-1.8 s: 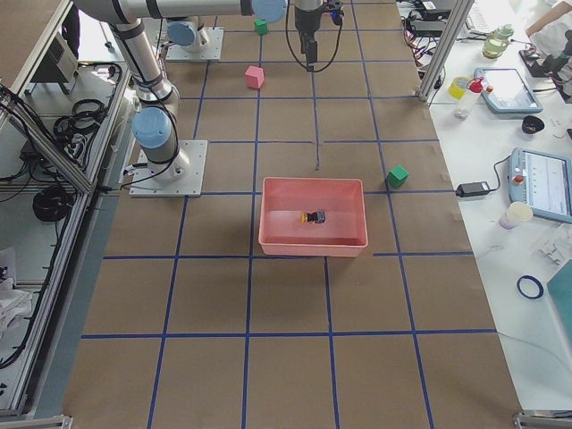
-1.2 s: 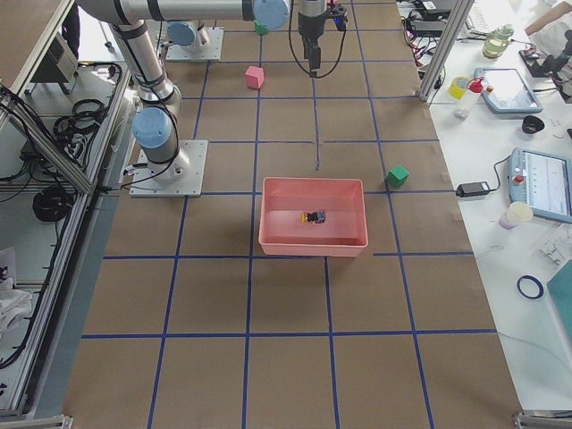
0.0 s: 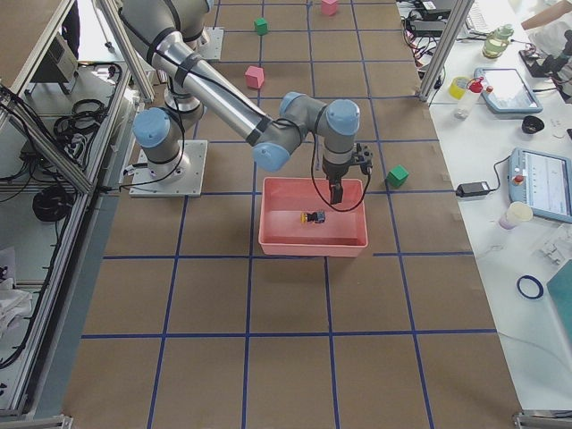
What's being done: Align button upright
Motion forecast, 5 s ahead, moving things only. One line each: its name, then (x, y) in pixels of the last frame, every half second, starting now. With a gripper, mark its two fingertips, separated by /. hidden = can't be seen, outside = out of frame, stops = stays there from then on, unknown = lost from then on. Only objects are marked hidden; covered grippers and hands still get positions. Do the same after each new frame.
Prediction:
black push button with yellow cap: (313, 217) (313, 217) (313, 217) (313, 217) (313, 217) (313, 217) (313, 217) (313, 218) (313, 219) (314, 220) (324, 195)
robot's left gripper: outside outside outside outside outside outside outside outside/(284, 1) outside outside outside
robot's right gripper: (330, 179)/(334, 202) (326, 199)/(330, 222) (324, 201)/(327, 224) (323, 202)/(326, 224) (320, 202)/(323, 225) (319, 204)/(322, 227) (318, 205)/(321, 227) (317, 205)/(320, 228) (315, 207)/(318, 229) (313, 217)/(314, 227) (316, 205)/(317, 216)

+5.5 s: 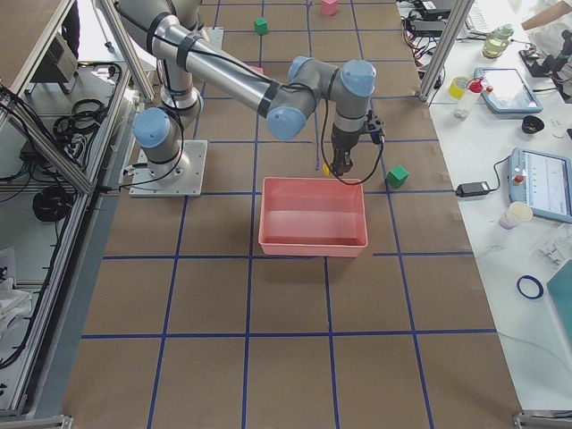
black push button with yellow cap: (336, 168) (327, 130) (318, 92) (311, 77) (307, 83) (304, 88) stops
robot's left gripper: outside outside outside outside/(266, 2) outside/(261, 11) (261, 8)/(261, 19) (264, 15)/(263, 26) (265, 27)/(263, 38) (269, 39)/(267, 50) (273, 49)/(270, 60) (277, 58)/(275, 68)
robot's right gripper: (337, 164)/(339, 174) (337, 100)/(339, 109) (321, 74)/(321, 81) (311, 77)/(310, 84) (308, 83)/(307, 90) (305, 86)/(304, 95) (308, 78)/(307, 92) (325, 71)/(326, 88) (322, 62)/(325, 80) (309, 43)/(314, 60) (308, 45)/(313, 62)

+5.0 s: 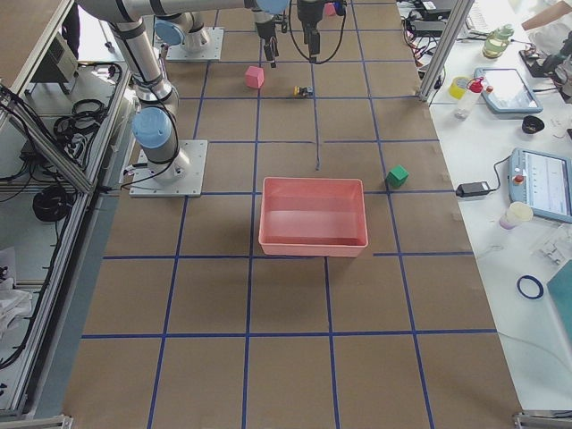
black push button with yellow cap: (303, 91) (303, 91) (303, 91) (303, 91) (303, 91) (303, 91) (302, 91) (302, 91) (301, 84) (300, 77) (299, 69)
robot's left gripper: (277, 57)/(275, 67) (281, 65)/(279, 75) (288, 71)/(287, 81) (292, 78)/(291, 88) (296, 82)/(295, 92) (299, 86)/(297, 96) (298, 91)/(297, 98) (296, 93)/(296, 98) (295, 90)/(296, 95) (292, 80)/(293, 86) (292, 70)/(294, 74)

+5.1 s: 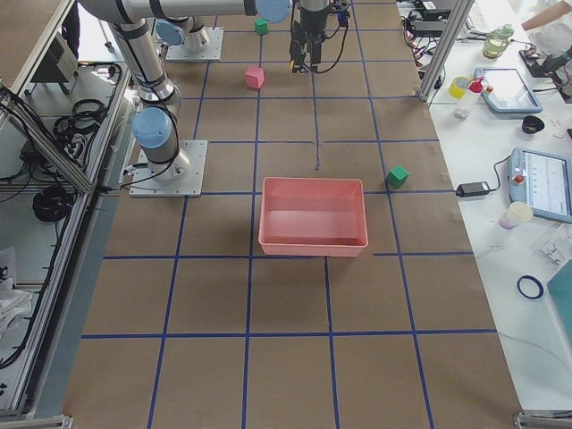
black push button with yellow cap: (299, 67) (295, 70) (293, 73) (294, 78) (295, 81) (296, 84) (296, 86) stops
robot's left gripper: (292, 68)/(294, 72) (286, 69)/(290, 73) (285, 76)/(292, 79) (287, 80)/(296, 83) (290, 82)/(298, 84) (291, 84)/(300, 86) (291, 86)/(300, 87) (289, 83)/(305, 86) (298, 67)/(317, 70) (312, 39)/(332, 41) (319, 9)/(332, 12)

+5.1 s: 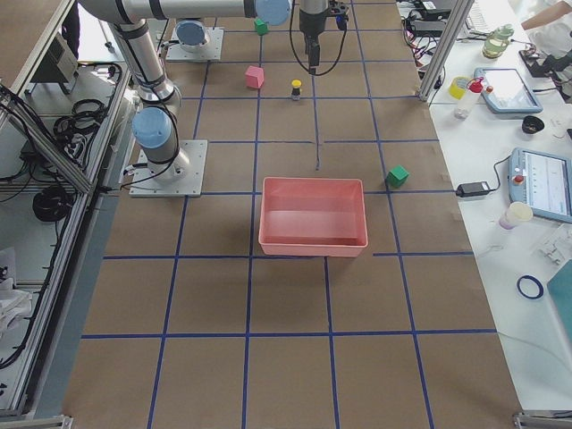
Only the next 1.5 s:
robot's left gripper: (318, 3)/(330, 7) outside outside outside

